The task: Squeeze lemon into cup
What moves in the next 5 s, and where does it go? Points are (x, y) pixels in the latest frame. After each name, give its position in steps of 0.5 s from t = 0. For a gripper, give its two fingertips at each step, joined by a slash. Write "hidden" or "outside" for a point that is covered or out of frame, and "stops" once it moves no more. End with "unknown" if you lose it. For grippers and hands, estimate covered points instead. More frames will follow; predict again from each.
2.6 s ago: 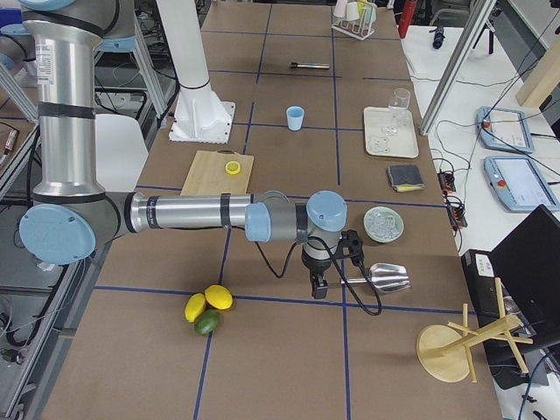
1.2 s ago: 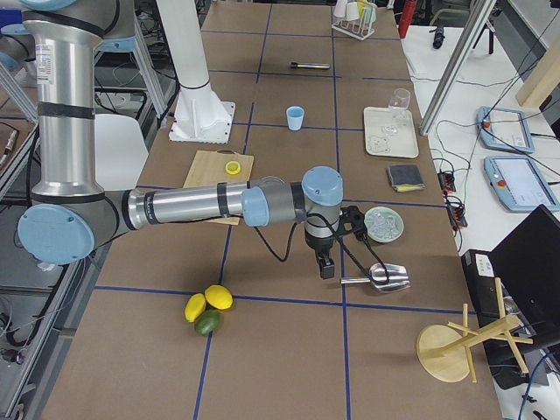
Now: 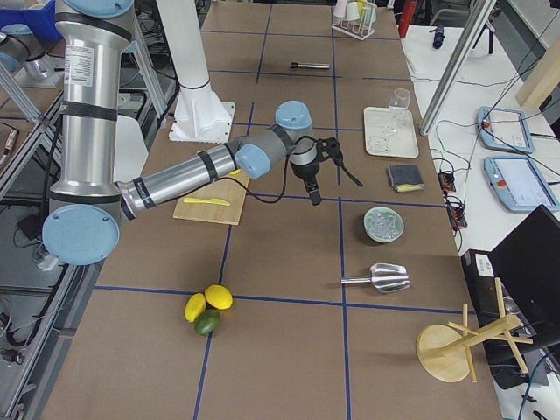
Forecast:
yellow lemon slice: hidden hidden (233, 167) (233, 167) (233, 167) (234, 167) (235, 166) (236, 165) (236, 164) (237, 159) (244, 154)
robot's right gripper: (308, 183)/(316, 204) (278, 163)/(279, 182) (253, 151)/(251, 168) (240, 153)/(238, 169) (238, 158)/(236, 173) (235, 161)/(234, 175) (233, 162)/(232, 175) (233, 163)/(233, 174) (234, 164)/(234, 172) (236, 159)/(236, 165) (242, 157)/(242, 162)

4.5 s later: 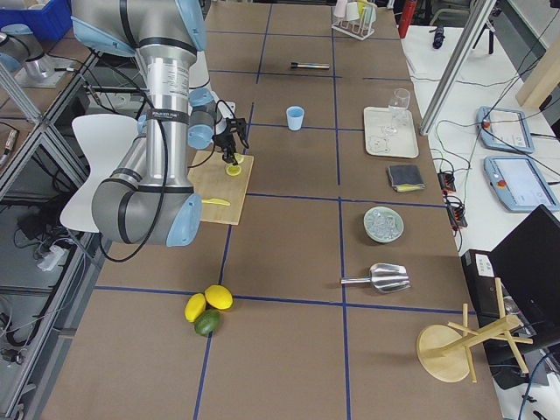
yellow lemon slice: (237, 158) (244, 154) (252, 149) (276, 126) (287, 113) (294, 105) (297, 104) (298, 104) hidden hidden hidden
robot's right gripper: (237, 159)/(236, 165) (242, 157)/(242, 162) (255, 146)/(255, 152) (278, 127)/(277, 131) (289, 109)/(288, 113) (294, 106)/(293, 110) (296, 109)/(295, 113) (296, 107)/(296, 112) (296, 104)/(295, 111) (296, 99)/(294, 111) (307, 100)/(307, 112)

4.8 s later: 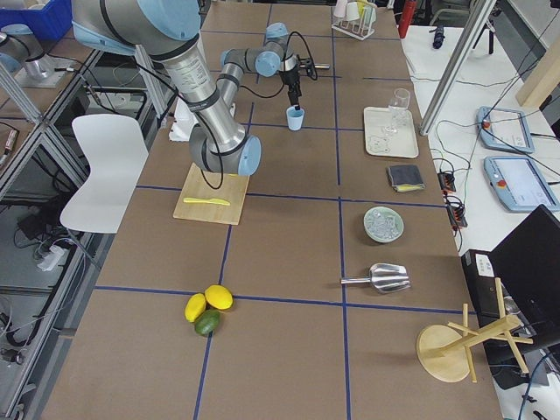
robot's left gripper: outside outside outside/(329, 0) outside outside/(340, 2) (338, 26)/(335, 33) (328, 53)/(328, 59) (323, 61)/(323, 68) (321, 64)/(320, 71) stops
robot's right gripper: (299, 98)/(298, 111) (323, 109)/(327, 122) (349, 149)/(360, 165) (350, 209)/(365, 231) (327, 250)/(336, 277) (322, 255)/(328, 283) stops

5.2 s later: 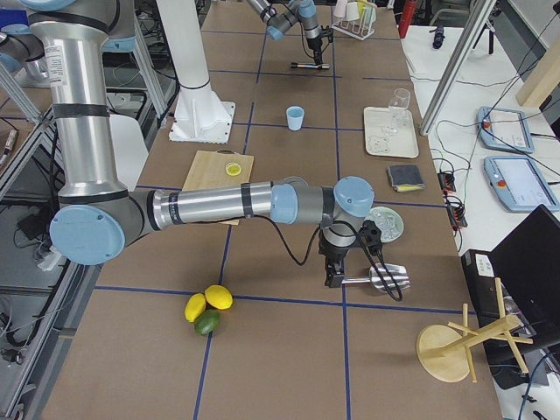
steel muddler with black tip: (310, 66) (319, 61) (329, 57) (334, 55) (327, 57) (319, 68) (310, 80) (306, 90) (303, 101) (303, 99) (307, 85)
robot's left gripper: (320, 68)/(320, 71) (322, 66)/(321, 69) (338, 60)/(335, 63) (350, 50)/(346, 53) (333, 55)/(329, 57) (320, 64)/(314, 64) (319, 76)/(313, 77) (314, 86)/(309, 87) (312, 96)/(307, 98) (308, 97)/(303, 99) (312, 78)/(306, 79)

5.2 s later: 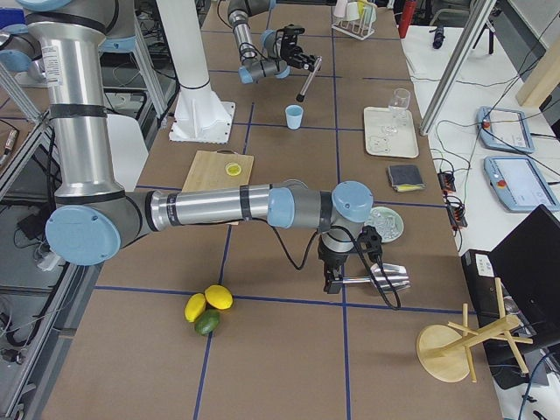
steel muddler with black tip: (309, 79) (322, 69) (328, 59) (329, 51) (324, 50) (319, 49) (317, 55) (316, 60) (313, 63) stops
robot's left gripper: (318, 71)/(313, 71) (334, 61)/(329, 63) (343, 61)/(340, 64) (343, 51)/(340, 54) (335, 48)/(334, 51) (330, 52)/(330, 55) (330, 58)/(330, 60) (325, 64)/(325, 66) (322, 65)/(322, 68) (321, 61)/(320, 69) (333, 37)/(328, 47)

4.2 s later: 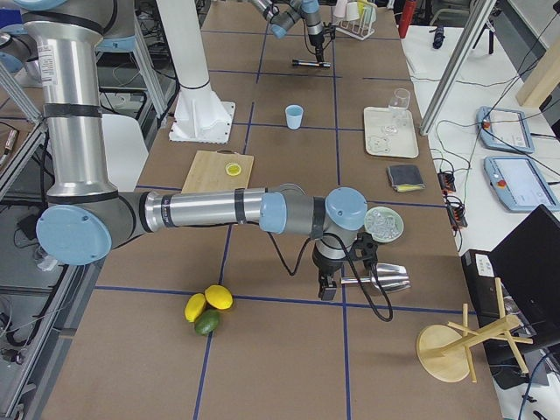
robot's left gripper: (321, 65)/(321, 69) (324, 54)/(321, 63) (339, 16)/(333, 26) outside/(327, 4) outside/(318, 1) outside/(314, 1) stops
robot's right gripper: (318, 265)/(322, 295) (318, 265)/(322, 296) (317, 266)/(321, 296) (316, 266)/(320, 297) (316, 267)/(320, 297) (316, 268)/(319, 299) (302, 278)/(304, 310) stops

